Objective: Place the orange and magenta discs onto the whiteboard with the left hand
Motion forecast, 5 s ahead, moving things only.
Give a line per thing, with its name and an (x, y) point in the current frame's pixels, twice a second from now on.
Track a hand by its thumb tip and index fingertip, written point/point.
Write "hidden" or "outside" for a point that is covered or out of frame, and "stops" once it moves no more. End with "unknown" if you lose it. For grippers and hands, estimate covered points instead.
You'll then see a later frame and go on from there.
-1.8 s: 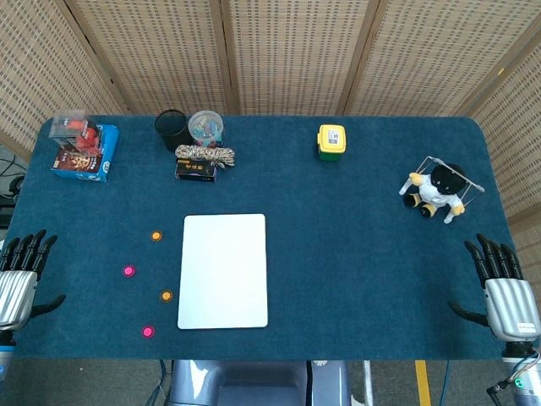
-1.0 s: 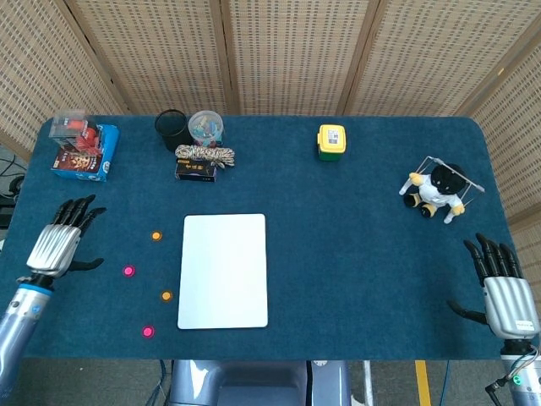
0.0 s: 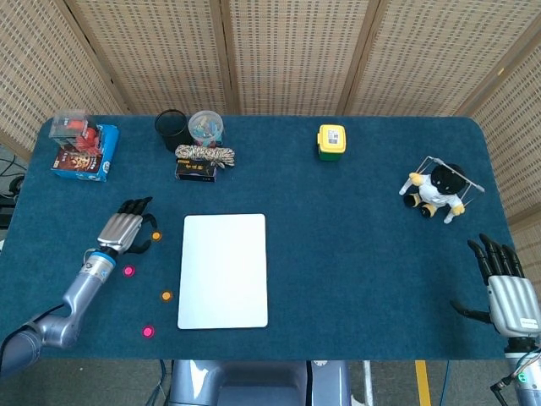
orange disc: (156, 236) (156, 236) (156, 236) (167, 229) (200, 234) stops
magenta disc: (128, 271) (128, 271) (128, 271) (128, 271) hidden hidden (128, 271) (128, 271) (128, 271) (139, 257) (183, 245)
left robot hand: (150, 241)/(156, 227) (156, 242)/(160, 229) (156, 242)/(160, 230) (165, 236)/(171, 223) (193, 244)/(203, 209) (152, 265)/(162, 236) (120, 281)/(128, 258) (124, 280)/(130, 262) (126, 279)/(131, 264) (138, 264)/(143, 250) (181, 253)/(186, 239)

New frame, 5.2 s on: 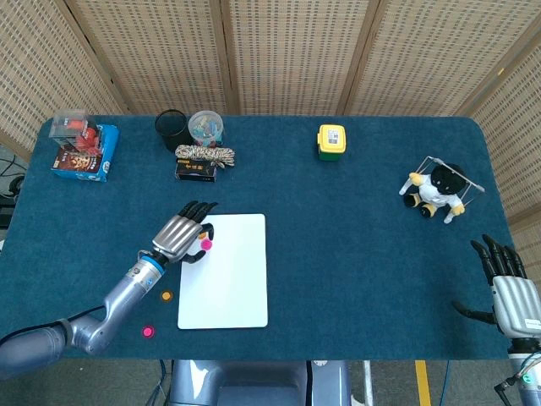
magenta disc: (206, 244) (222, 264) stops
orange disc: (167, 296) (167, 296) (167, 296) (167, 296) (167, 296) (166, 296) (162, 290) (167, 266) (192, 250) (197, 247) (197, 247)
left robot hand: (205, 252)/(211, 238) (212, 266)/(227, 237) (165, 293)/(176, 271) (153, 304)/(164, 283) (159, 305)/(170, 286) (163, 305)/(172, 290) (161, 297)/(167, 284) (167, 273)/(172, 261) (191, 257)/(198, 243) (191, 258)/(200, 238) (169, 279)/(184, 250)

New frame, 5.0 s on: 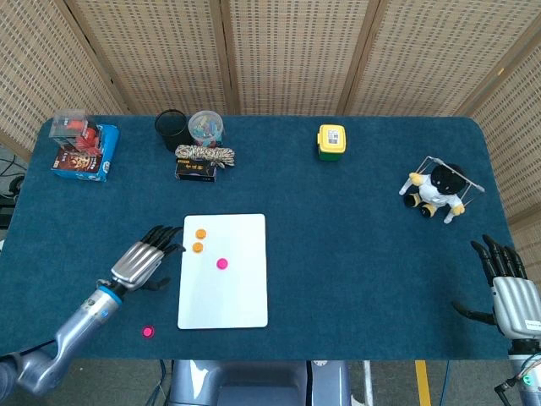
magenta disc: (148, 332) (148, 332) (148, 332) (148, 332) (147, 333) (145, 329) (182, 278) (216, 277) stops
left robot hand: (169, 279)/(184, 250) (141, 325)/(159, 299) (139, 341)/(156, 317) (140, 342)/(156, 321) (142, 340)/(152, 326) (141, 336)/(149, 322) (178, 286)/(185, 271) (212, 283)/(220, 270) (213, 285)/(219, 273) (212, 286)/(218, 273) (211, 285)/(222, 265)

